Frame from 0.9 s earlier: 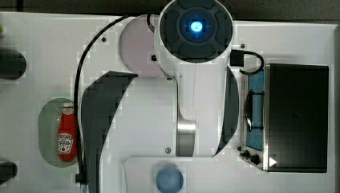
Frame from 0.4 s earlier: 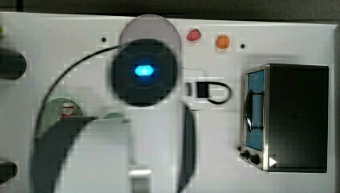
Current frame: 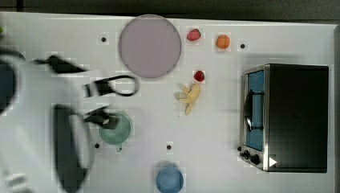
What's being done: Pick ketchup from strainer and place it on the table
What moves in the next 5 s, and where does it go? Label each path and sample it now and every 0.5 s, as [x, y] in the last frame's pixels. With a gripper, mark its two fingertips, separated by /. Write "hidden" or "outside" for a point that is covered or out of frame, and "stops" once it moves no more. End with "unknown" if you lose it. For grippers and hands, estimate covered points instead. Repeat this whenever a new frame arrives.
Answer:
gripper: [108, 118]/[77, 103] [56, 139]/[25, 135] [56, 143]/[27, 142] [69, 144]/[44, 142] [79, 143]/[56, 140] [75, 137]/[59, 135] [77, 143]/[60, 142] [60, 130]/[40, 126] [104, 96]/[84, 90] [190, 97]/[173, 89] [195, 112]/[180, 104]

